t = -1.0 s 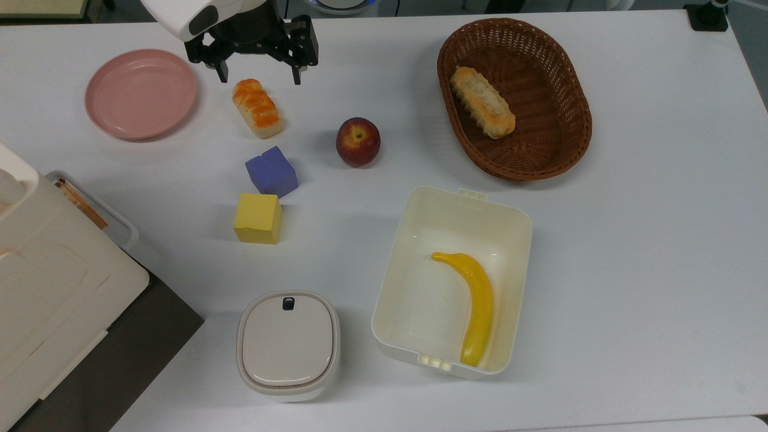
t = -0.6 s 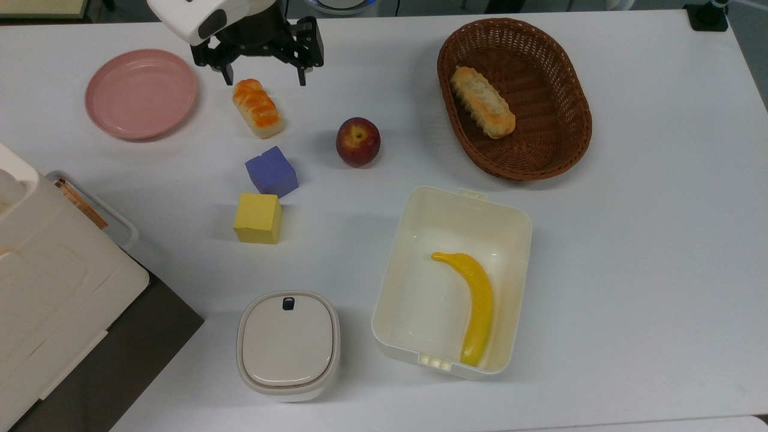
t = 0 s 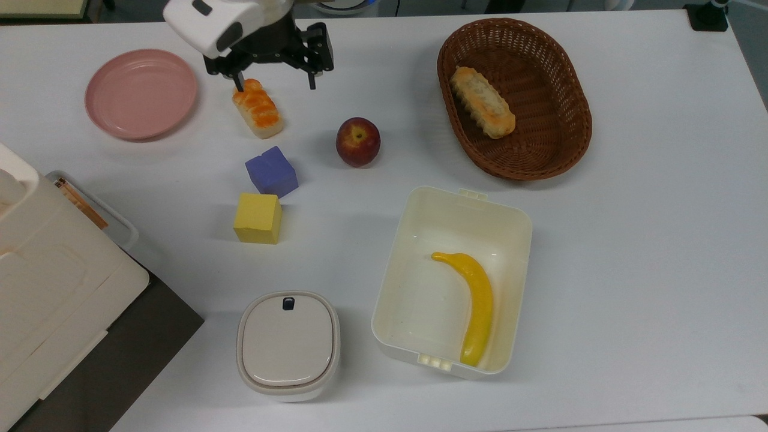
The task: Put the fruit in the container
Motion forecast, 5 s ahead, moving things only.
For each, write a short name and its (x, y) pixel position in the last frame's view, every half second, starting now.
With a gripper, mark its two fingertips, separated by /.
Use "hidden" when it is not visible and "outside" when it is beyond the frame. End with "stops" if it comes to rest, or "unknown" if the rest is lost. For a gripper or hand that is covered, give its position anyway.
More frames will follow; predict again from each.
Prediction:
gripper: (246, 85)/(310, 84) (276, 86)/(336, 82) (301, 99)/(356, 92) (318, 115)/(370, 107) (334, 132)/(383, 124) (337, 143)/(385, 137) (349, 143)/(374, 141) (345, 143)/(378, 139) (333, 136)/(382, 131) stops

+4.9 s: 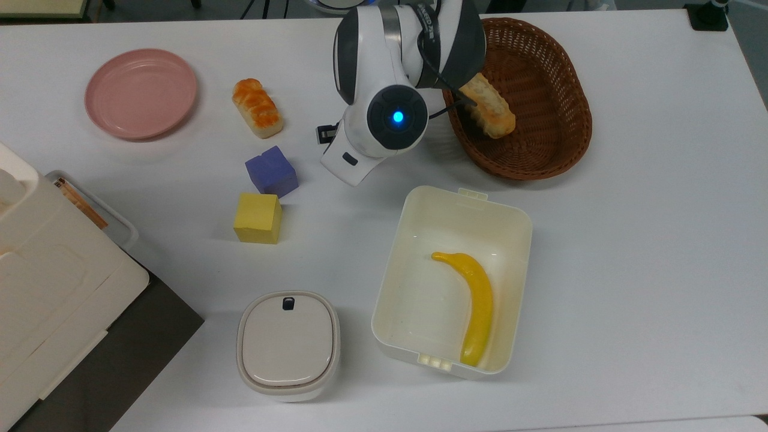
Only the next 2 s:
red apple: hidden (373, 154) (414, 210) (423, 253) (416, 264)
gripper: (336, 138)/(377, 133) (345, 144)/(392, 142) (404, 195)/(458, 204) (411, 191)/(474, 205) (307, 124)/(372, 127)

